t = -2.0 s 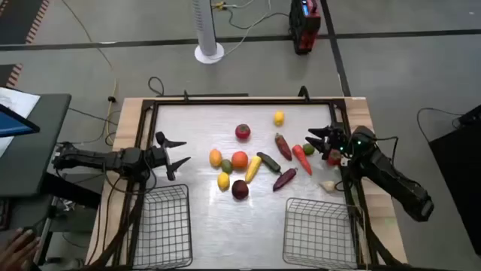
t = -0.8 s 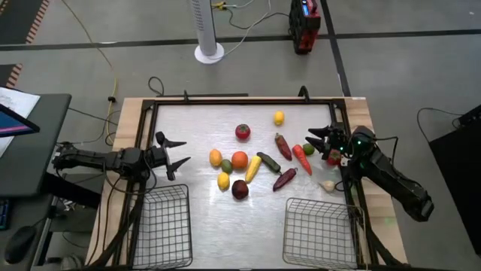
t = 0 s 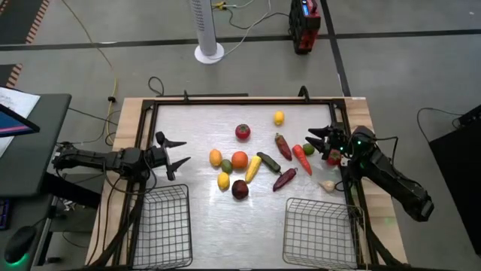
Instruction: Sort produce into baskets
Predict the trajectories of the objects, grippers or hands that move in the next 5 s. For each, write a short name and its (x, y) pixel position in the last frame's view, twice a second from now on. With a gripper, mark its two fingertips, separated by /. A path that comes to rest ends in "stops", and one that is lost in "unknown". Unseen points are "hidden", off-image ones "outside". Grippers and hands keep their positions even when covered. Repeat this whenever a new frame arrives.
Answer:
red chili pepper with green stem: (283, 147) (283, 147) (283, 147) (283, 147) (283, 147) (283, 147) (282, 148) (280, 150) (279, 154) (299, 210) (307, 218)
robot's left gripper: (187, 144)/(191, 158) (188, 148)/(191, 158) (188, 147)/(190, 157) (183, 140)/(184, 152) (184, 132)/(186, 142) (194, 132)/(198, 143) (199, 128)/(204, 138) (195, 124)/(201, 135) (196, 126)/(202, 136) stops
robot's right gripper: (305, 138)/(308, 130) (305, 138)/(308, 130) (305, 135)/(309, 128) (310, 128)/(312, 121) (290, 136)/(293, 127) (282, 146)/(288, 136) (280, 151)/(286, 141) (277, 153)/(282, 144) (276, 160)/(278, 152) (299, 217)/(298, 206) (307, 226)/(308, 210)

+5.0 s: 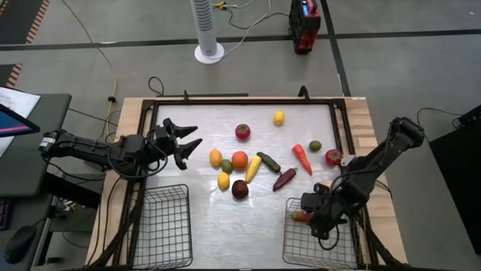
red chili pepper with green stem: (307, 218) (309, 223) (310, 224) (310, 224) (310, 224) (310, 224) (310, 224) (310, 224) (310, 224) stops
orange carrot: (302, 159) (302, 159) (302, 159) (302, 160) (301, 159) (300, 157) (296, 160) (300, 198) (306, 218) stops
robot's right gripper: (307, 226)/(308, 210) (299, 177)/(306, 163) (303, 162)/(312, 152) (304, 162)/(313, 153) (302, 164)/(310, 154) (302, 162)/(307, 154) (291, 162)/(294, 157) (312, 213)/(312, 206) (317, 223)/(320, 210) (296, 182)/(300, 168) (270, 163)/(275, 150)

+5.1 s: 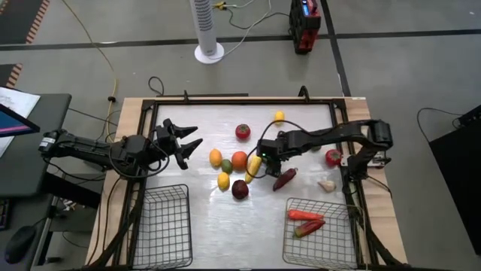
green chili pepper: hidden hidden hidden (291, 188) (307, 229) (316, 238) stops
dark maroon chili pepper: (285, 179) (285, 179) (285, 179) (285, 179) (285, 179) (285, 179) (285, 179) (285, 179) (286, 181) (287, 182) (293, 187)
robot's right gripper: (270, 164)/(275, 152) (269, 170)/(272, 159) (274, 165)/(275, 158) (296, 191)/(298, 182) (310, 208)/(313, 195) (297, 176)/(300, 163) (301, 171)/(296, 160) (298, 177)/(292, 167) (295, 176)/(291, 169) (298, 160)/(295, 154) (312, 198)/(311, 189)

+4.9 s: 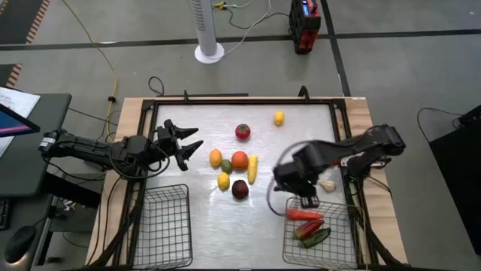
dark maroon chili pepper: (287, 183) (317, 202) (329, 230) stops
yellow-orange mango: (216, 157) (216, 157) (216, 157) (216, 157) (216, 157) (216, 158) (212, 161) (208, 166) (205, 167) hidden hidden
robot's left gripper: (199, 130)/(203, 140) (199, 130)/(203, 140) (201, 131)/(205, 141) (225, 144)/(230, 154) (218, 152)/(224, 160) (211, 148)/(223, 156) (209, 148)/(221, 156) (213, 156)/(217, 159) (211, 155)/(215, 159) (212, 157)/(210, 173) (212, 158)/(206, 173)
robot's right gripper: (306, 193)/(304, 184) (331, 213)/(333, 203) (329, 209)/(331, 195) (308, 165)/(314, 154) (295, 155)/(301, 143) stops

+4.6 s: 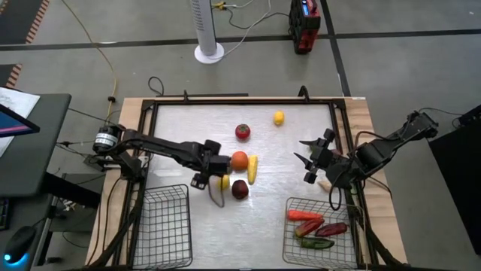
yellow-orange mango: hidden hidden hidden hidden (220, 166) hidden hidden hidden (179, 253) stops
robot's left gripper: (214, 158)/(208, 174) (211, 158)/(207, 174) (206, 159)/(209, 174) (209, 159)/(211, 173) (212, 163)/(213, 172) (206, 177)/(208, 187) (179, 200)/(182, 212) (171, 206)/(178, 221) (194, 177)/(200, 191) (221, 164)/(226, 177) (239, 179)/(239, 194)

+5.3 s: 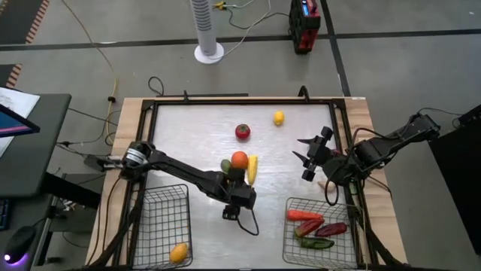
dark red apple: hidden (240, 190) hidden hidden hidden hidden hidden hidden (164, 232) stops
robot's left gripper: (242, 185)/(239, 204) (243, 183)/(236, 202) (244, 179)/(238, 197) (246, 179)/(242, 194) (221, 186)/(222, 204) (180, 205)/(186, 224) (172, 207)/(180, 227) (188, 195)/(195, 215) (218, 178)/(226, 196) (216, 170)/(227, 183) (215, 173)/(223, 183)

